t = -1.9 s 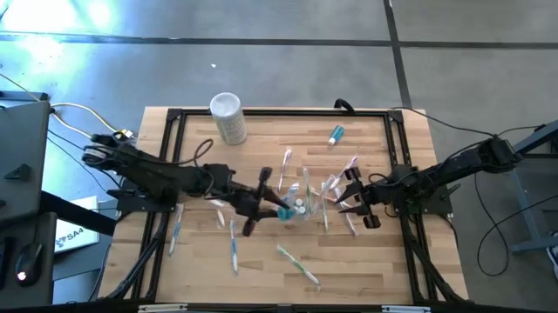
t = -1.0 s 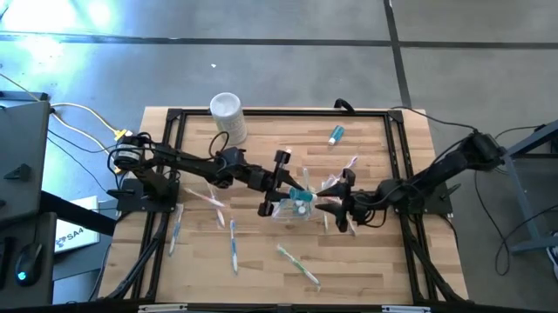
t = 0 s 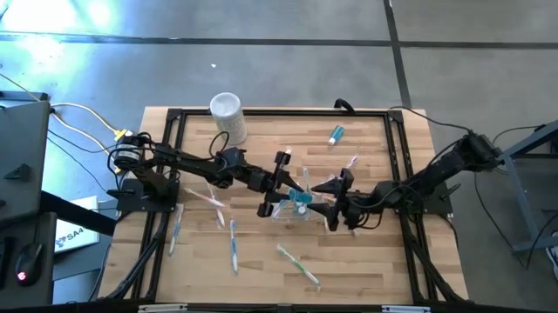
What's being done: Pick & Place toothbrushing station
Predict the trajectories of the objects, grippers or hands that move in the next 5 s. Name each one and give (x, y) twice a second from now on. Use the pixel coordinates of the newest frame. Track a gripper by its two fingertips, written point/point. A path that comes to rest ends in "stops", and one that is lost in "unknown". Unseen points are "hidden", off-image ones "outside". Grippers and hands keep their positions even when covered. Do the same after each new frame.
teal toothpaste tube: (301, 197) (301, 197) (301, 197) (301, 197) (302, 195) (304, 191) (305, 186) (302, 186) (298, 212) (305, 223) (298, 217)
robot's left gripper: (304, 194)/(301, 200) (304, 194)/(301, 201) (304, 195)/(301, 201) (304, 195)/(301, 202) (306, 193)/(301, 204) (306, 186)/(297, 209) (288, 178)/(280, 199) (275, 187)/(265, 207) (272, 188)/(261, 209) (272, 189)/(261, 210) (278, 196)/(270, 216)
robot's right gripper: (307, 206)/(311, 191) (301, 202)/(307, 189) (304, 203)/(309, 192) (306, 199)/(309, 193) (307, 196)/(310, 191) (311, 189)/(314, 184) (316, 190)/(319, 186) (308, 181)/(309, 177) (314, 218)/(310, 212) (316, 219)/(312, 214) (312, 217)/(309, 211)

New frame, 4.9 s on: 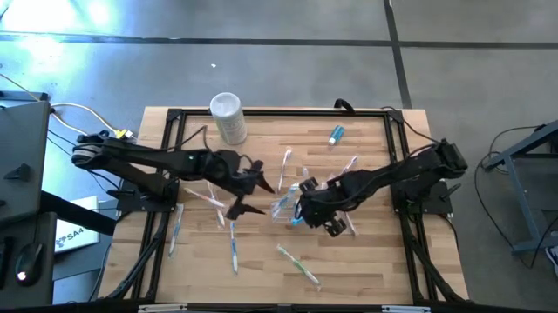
teal toothpaste tube: (299, 219) (293, 210) (284, 196) (284, 195) (284, 196) (285, 197) (288, 197) (288, 203) (292, 199) (296, 199) (297, 199)
robot's left gripper: (275, 194)/(266, 214) (288, 187)/(284, 207) (288, 187)/(286, 207) (287, 189)/(286, 203) (286, 194)/(286, 197) (286, 195)/(286, 198) (286, 194)/(286, 197) (286, 203)/(286, 206) (292, 200)/(292, 203) stops
robot's right gripper: (313, 216)/(310, 211) (309, 209)/(307, 203) (297, 199)/(296, 193) (296, 199)/(295, 193) (295, 199)/(295, 192) (298, 201)/(297, 190) (324, 195)/(325, 185) (308, 206)/(308, 201) (311, 213)/(310, 206) (311, 209)/(312, 188) (305, 212)/(305, 192)

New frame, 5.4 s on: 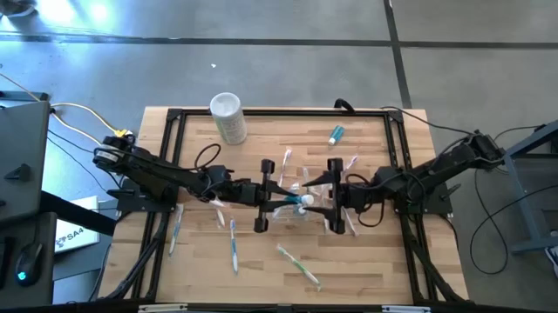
robot's left gripper: (299, 199)/(298, 202) (300, 192)/(300, 195) (301, 192)/(300, 195) (302, 191)/(301, 200) (301, 193)/(299, 202) (306, 192)/(305, 202) (307, 183)/(305, 202) (311, 182)/(310, 200) (316, 186)/(314, 204) (316, 192)/(313, 210) (315, 195)/(314, 202)
robot's right gripper: (304, 208)/(303, 187) (303, 204)/(302, 190) (303, 201)/(302, 192) stops

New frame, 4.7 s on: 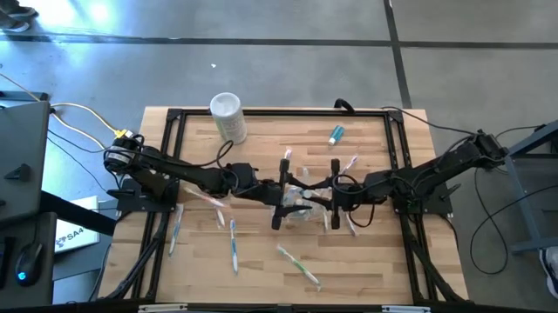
teal toothpaste tube: (303, 194) (302, 196) (298, 197) (286, 218) (287, 214) (291, 205) stops
robot's left gripper: (316, 192)/(313, 208) (315, 195)/(314, 201) (314, 200)/(313, 207) (305, 222)/(301, 228) (298, 219)/(295, 225) (305, 210)/(301, 215) stops
robot's right gripper: (303, 195)/(303, 190) (303, 196)/(303, 190) (303, 199)/(305, 181) (325, 180)/(336, 160) (327, 186)/(337, 167) stops

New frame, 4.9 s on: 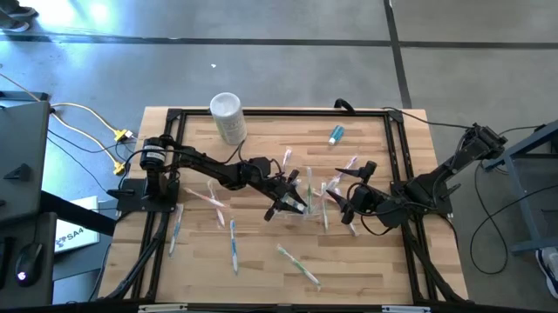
robot's left gripper: (306, 207)/(303, 213) (307, 207)/(303, 213) (307, 207)/(303, 213) (308, 203)/(304, 210) (300, 197)/(297, 205) (288, 206)/(285, 214) (287, 207)/(284, 215) stops
robot's right gripper: (327, 190)/(335, 170) (324, 190)/(332, 170) (322, 189)/(330, 169) (323, 190)/(330, 170) (335, 189)/(344, 170) (359, 223)/(361, 206) (361, 221)/(368, 207) (353, 212)/(360, 197) (348, 183)/(361, 175) (343, 171)/(357, 167) (340, 167)/(354, 164)

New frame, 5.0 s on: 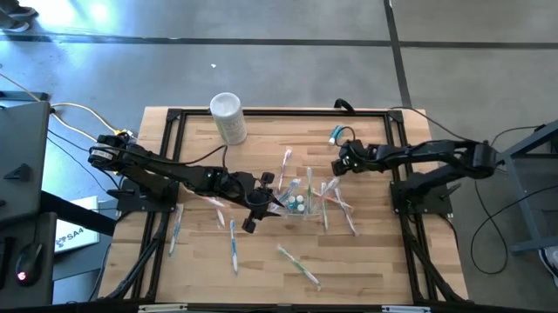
wrapped pink toothbrush: (344, 173) (348, 174) (352, 175) (356, 177) (354, 208) (346, 219) (328, 219) (320, 208) (315, 201) (312, 200) (308, 202)
wrapped purple toothbrush: (346, 212) (352, 217) (358, 223) (364, 228) stops
robot's right gripper: (340, 167)/(354, 164) (345, 163)/(351, 160) (349, 158)/(349, 158) (346, 168)/(346, 167) (347, 211)/(347, 211) (340, 221)/(339, 221) (322, 219)/(322, 218) (321, 203)/(321, 203) (310, 201)/(310, 201) (308, 201)/(308, 201) (305, 202)/(304, 202)

